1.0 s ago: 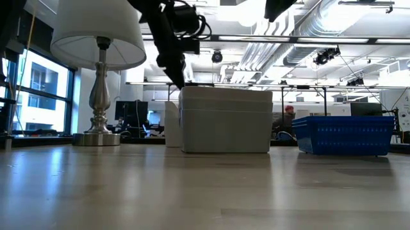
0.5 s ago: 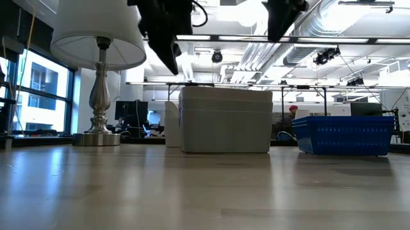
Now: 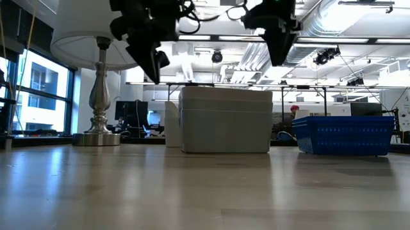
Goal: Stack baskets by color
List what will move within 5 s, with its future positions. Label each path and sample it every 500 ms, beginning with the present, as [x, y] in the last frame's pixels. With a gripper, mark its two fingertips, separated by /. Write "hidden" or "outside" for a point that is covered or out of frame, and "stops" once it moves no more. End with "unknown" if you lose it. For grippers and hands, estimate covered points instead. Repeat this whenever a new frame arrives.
stack of white plastic baskets: [226, 119] [226, 119] [226, 119] [218, 120] [202, 120] [191, 121] stops
left gripper: [156, 84]/[158, 82] [140, 79]/[143, 78] [125, 87]/[128, 86] [127, 92]/[131, 90] [129, 91]/[133, 89] [132, 90]/[136, 87] [134, 88]/[137, 85] [129, 86]/[133, 84] [123, 82]/[127, 80] [115, 72]/[118, 69] [107, 62]/[109, 58]
right gripper: [274, 65]/[280, 65] [283, 86]/[287, 86] [284, 103]/[288, 103] [270, 112]/[276, 111] [256, 117]/[262, 115] [240, 115]/[247, 114] [241, 106]/[247, 105] [257, 87]/[262, 88] [274, 69]/[279, 73] [288, 68]/[291, 73] [302, 66]/[302, 73]

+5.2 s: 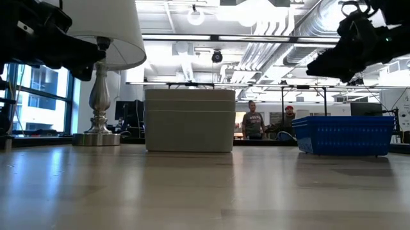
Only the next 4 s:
left gripper: [103, 58]/[105, 53] [108, 49]/[110, 41] stops

